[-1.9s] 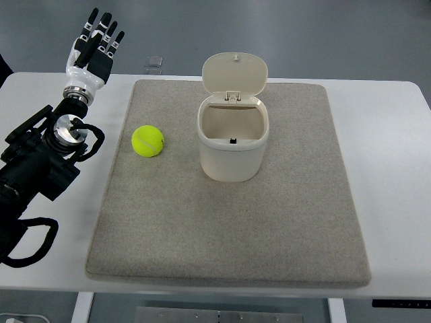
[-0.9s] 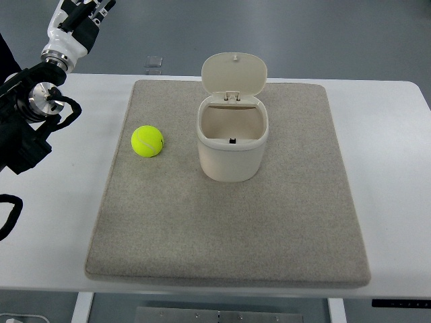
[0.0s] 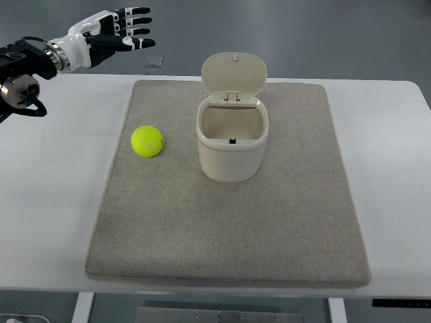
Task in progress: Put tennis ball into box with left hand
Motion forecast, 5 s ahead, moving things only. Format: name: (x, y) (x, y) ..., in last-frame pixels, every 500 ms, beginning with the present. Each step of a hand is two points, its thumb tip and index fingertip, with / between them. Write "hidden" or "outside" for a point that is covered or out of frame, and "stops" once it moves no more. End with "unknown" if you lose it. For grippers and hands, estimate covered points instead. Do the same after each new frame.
black and white robot hand: (154, 43)/(149, 10) (150, 83)/(154, 45) (144, 108)/(155, 70) (138, 134)/(156, 95) (136, 150)/(158, 111) (143, 154)/(164, 116) (144, 159)/(166, 122) (143, 156)/(167, 118) (146, 160)/(169, 123) (147, 160)/(170, 124) (154, 157)/(170, 132)

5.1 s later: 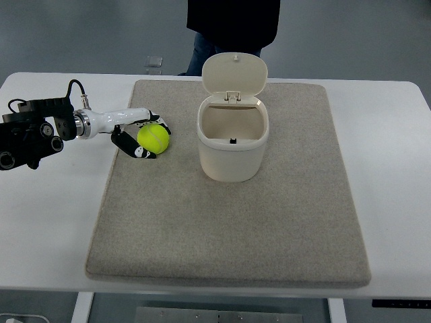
yellow tennis ball: (153, 139) (152, 101) (144, 32) hidden hidden hidden (284, 13) (265, 62) (239, 81) (230, 94) (230, 105)
black and white robot hand: (156, 156)/(170, 133) (159, 117)/(167, 92) (158, 46)/(157, 18) outside outside outside (294, 26)/(309, 10) (269, 85)/(294, 47) (245, 102)/(265, 68) (236, 113)/(254, 82) (236, 123)/(252, 93)

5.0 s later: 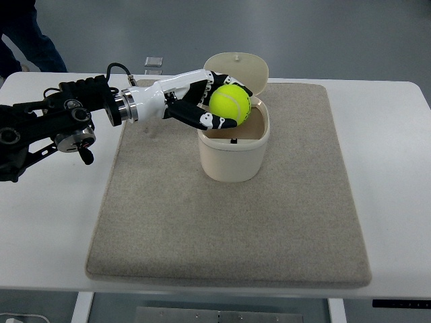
yellow tennis ball: (230, 106) (229, 103) (230, 98) (225, 111) (221, 125) (218, 136) stops
black and white robot hand: (236, 124)/(252, 94) (236, 121)/(251, 92) (237, 116)/(251, 85) (242, 113)/(258, 70) (247, 110)/(265, 56) (241, 92)/(257, 38) (193, 15)/(190, 6) (122, 0)/(104, 0) (106, 1)/(88, 0) (105, 3)/(89, 0) (120, 18)/(108, 9)

